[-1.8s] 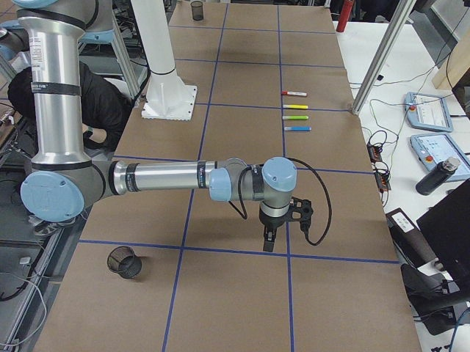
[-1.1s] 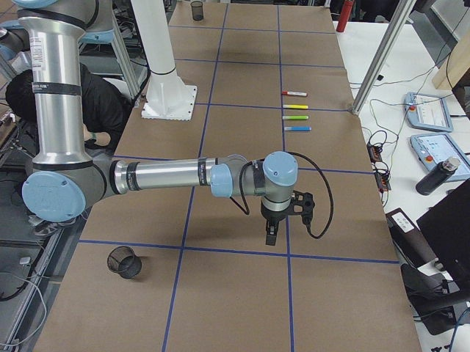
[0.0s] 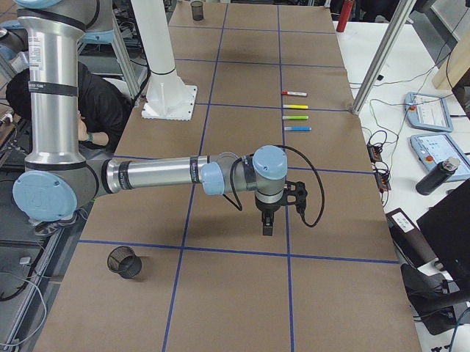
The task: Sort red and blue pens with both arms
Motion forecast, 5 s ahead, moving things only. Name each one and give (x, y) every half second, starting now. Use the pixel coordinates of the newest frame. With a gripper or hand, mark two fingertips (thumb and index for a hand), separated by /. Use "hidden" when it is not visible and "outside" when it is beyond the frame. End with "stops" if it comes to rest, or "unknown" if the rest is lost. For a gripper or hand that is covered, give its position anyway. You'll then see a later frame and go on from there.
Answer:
white pen with red cap: (295, 93) (295, 93) (295, 93) (295, 93) (295, 93) (295, 93) (295, 93) (295, 93) (295, 93) (297, 90) (303, 82)
hand on the right: outside outside outside (70, 116)/(65, 114) (71, 117)/(65, 117) (71, 119)/(66, 119) (71, 115)/(65, 116) (71, 112)/(65, 113) (70, 139)/(66, 144) (70, 166)/(66, 174) (71, 168)/(65, 175)
robot's left gripper: outside/(277, 1) outside/(285, 6) (298, 17)/(295, 23) (304, 43)/(303, 50) (299, 65)/(298, 73) (291, 80)/(291, 88) (290, 86)/(289, 94) (288, 90)/(288, 98) (287, 92)/(287, 99) (287, 95)/(286, 97) (292, 89)/(292, 91)
robot's right gripper: (268, 207)/(267, 232) (275, 195)/(277, 219) (283, 191)/(286, 213) (284, 175)/(286, 196) (285, 159)/(287, 178) (285, 154)/(287, 173) (285, 152)/(287, 170) (286, 150)/(288, 168) stops

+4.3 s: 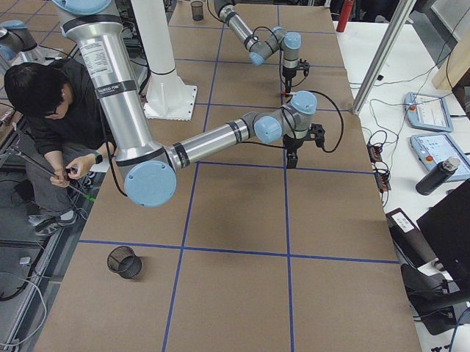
white pen with red cap: (295, 93) (300, 85) (306, 78) (312, 66) (316, 58) stops
robot's left gripper: (287, 93)/(287, 98) (288, 94)/(288, 96) (298, 82)/(298, 83) (305, 67)/(305, 69) (307, 60)/(308, 62) stops
robot's right gripper: (287, 150)/(289, 168) (287, 150)/(289, 168) (289, 140)/(291, 157) (289, 122)/(290, 137) (292, 119)/(293, 133) (293, 121)/(295, 134) (291, 122)/(294, 134) (290, 125)/(292, 135) stops

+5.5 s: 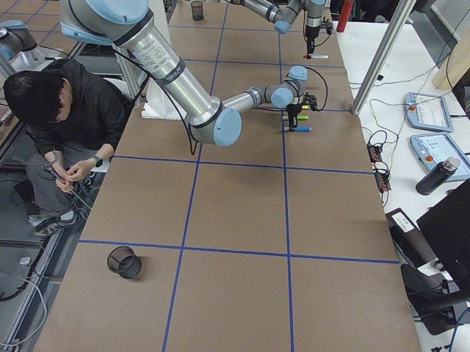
blue pen: (297, 129) (305, 123) (312, 118) (306, 140) (300, 162) (293, 185) (257, 213) (221, 241) (187, 258) (158, 247) (129, 236)
white pen with red cap: (316, 57) (317, 53) (317, 49) (315, 33) (314, 18) (312, 4) hidden hidden hidden hidden hidden
robot's left gripper: (308, 60)/(308, 61) (308, 60)/(308, 61) (309, 56)/(309, 57) (311, 41)/(311, 43) (308, 25)/(308, 26) (304, 6)/(303, 8) outside outside outside outside outside
robot's right gripper: (291, 129)/(291, 132) (297, 123)/(297, 126) (304, 118)/(305, 121) (304, 135)/(306, 137) (298, 159)/(299, 161) (286, 186)/(288, 188) (270, 222)/(272, 225) (222, 258)/(223, 262) (175, 252)/(175, 258) (150, 230)/(148, 235) (126, 224)/(122, 228)

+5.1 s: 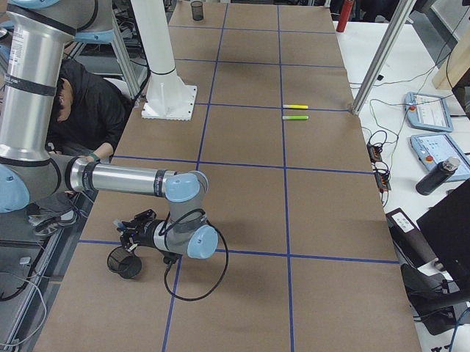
blue pen: (124, 234) (120, 240) (117, 247) (117, 254) (118, 260) stops
robot's right gripper: (123, 225)/(120, 230) (119, 236)/(115, 241) (114, 239)/(110, 243) (113, 241)/(109, 245) (120, 245)/(111, 254) (145, 250)/(127, 273) (174, 268)/(160, 293) (214, 267)/(202, 292) (236, 251)/(226, 277) (244, 241)/(236, 268) (243, 238)/(236, 265)

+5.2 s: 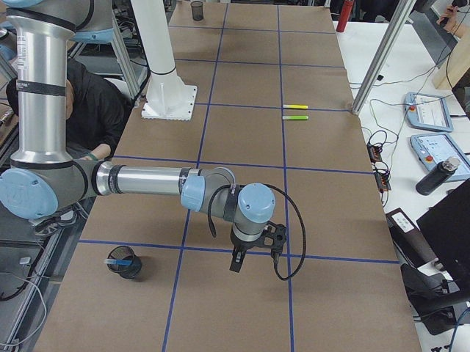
robot's left gripper: outside outside outside outside/(192, 0) outside outside outside outside outside outside outside
robot's right gripper: (242, 238)/(235, 265) (243, 236)/(236, 263) (243, 236)/(237, 263) (243, 236)/(237, 263) (244, 234)/(238, 261) (249, 227)/(244, 253) (252, 220)/(249, 247) (253, 228)/(250, 255) (256, 240)/(254, 268) (263, 234)/(260, 260) (265, 234)/(262, 260)

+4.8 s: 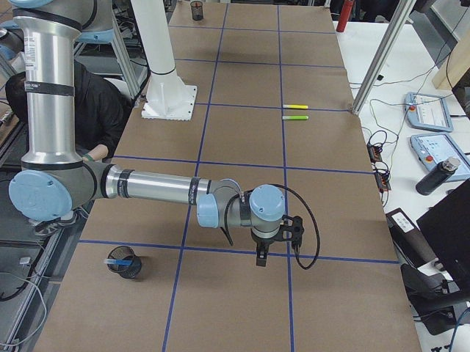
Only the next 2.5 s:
robot's right gripper: (264, 233)/(262, 259) (270, 230)/(267, 257) (279, 218)/(277, 243) (277, 213)/(275, 238) stops

